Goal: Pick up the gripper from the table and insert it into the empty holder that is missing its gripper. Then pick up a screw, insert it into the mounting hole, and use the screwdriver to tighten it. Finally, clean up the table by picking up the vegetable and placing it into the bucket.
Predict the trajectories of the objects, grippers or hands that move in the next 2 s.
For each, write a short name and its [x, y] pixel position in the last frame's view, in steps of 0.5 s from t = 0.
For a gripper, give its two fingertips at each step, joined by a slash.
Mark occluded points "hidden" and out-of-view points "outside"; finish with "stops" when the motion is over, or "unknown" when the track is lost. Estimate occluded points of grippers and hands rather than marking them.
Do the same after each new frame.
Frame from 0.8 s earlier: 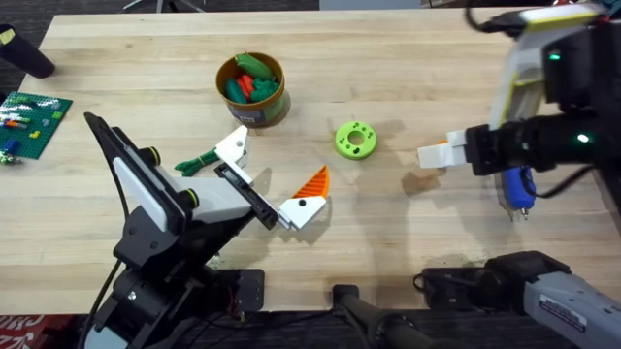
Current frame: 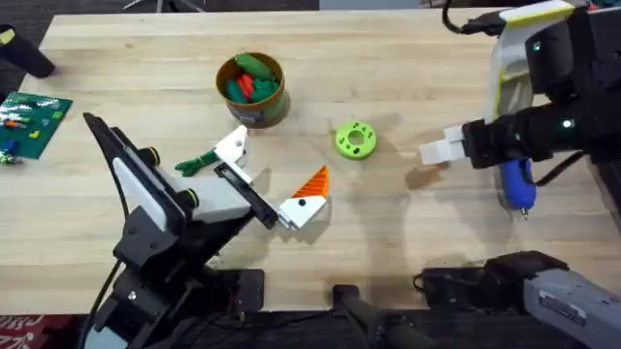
right gripper: [441, 165]/[423, 157] [422, 168]/[418, 173] [425, 164]/[424, 168] [435, 153]/[437, 156] [443, 143]/[447, 146]

